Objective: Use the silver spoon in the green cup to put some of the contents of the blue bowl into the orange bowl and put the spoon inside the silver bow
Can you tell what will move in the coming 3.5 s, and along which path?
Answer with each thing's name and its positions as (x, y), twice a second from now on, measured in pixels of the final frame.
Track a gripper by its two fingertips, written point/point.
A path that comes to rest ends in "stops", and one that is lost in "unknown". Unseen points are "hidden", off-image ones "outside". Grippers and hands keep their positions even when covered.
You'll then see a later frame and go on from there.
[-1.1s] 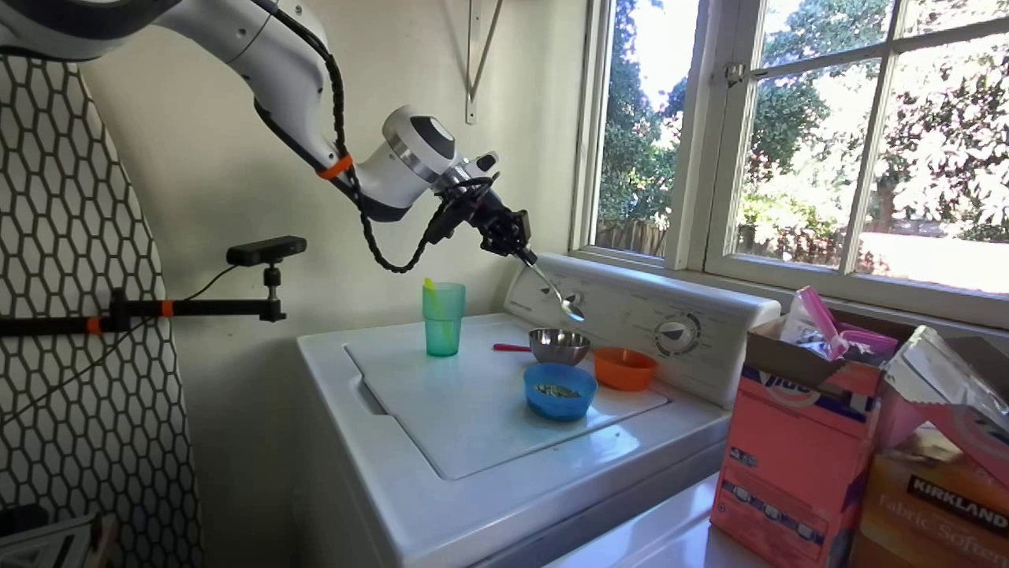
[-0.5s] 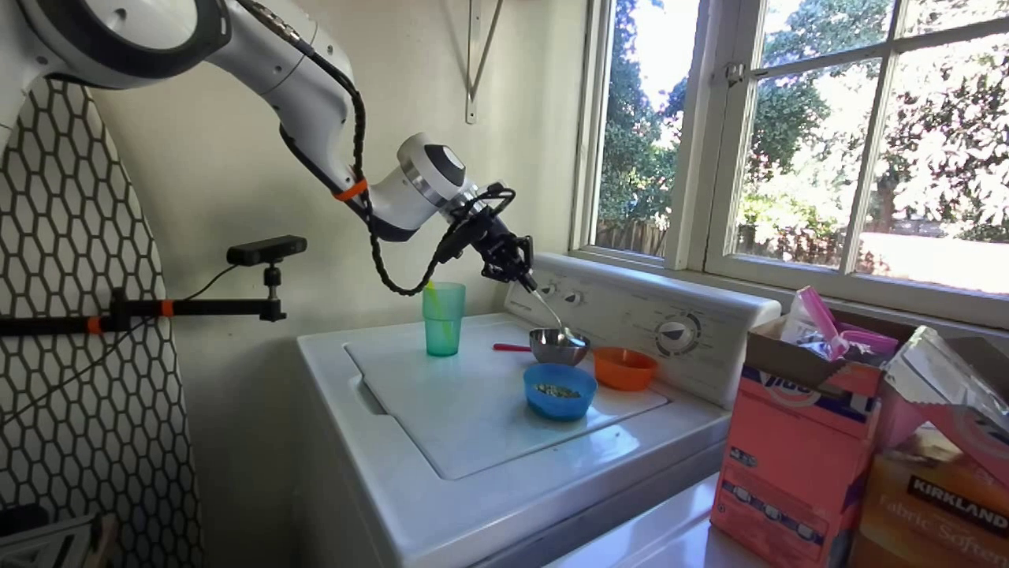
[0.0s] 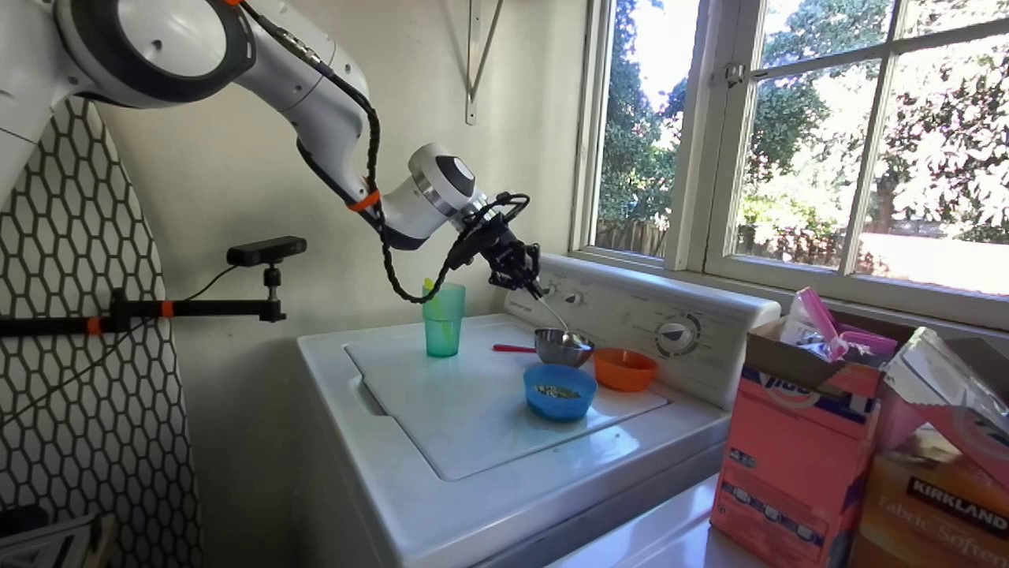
gripper: (542, 294)/(541, 295) (542, 294)/(541, 295) (538, 299)/(536, 300) (529, 304)/(527, 305) (531, 313)/(529, 314) (536, 309)/(534, 310) (538, 300)/(536, 302) (543, 294)/(530, 303)

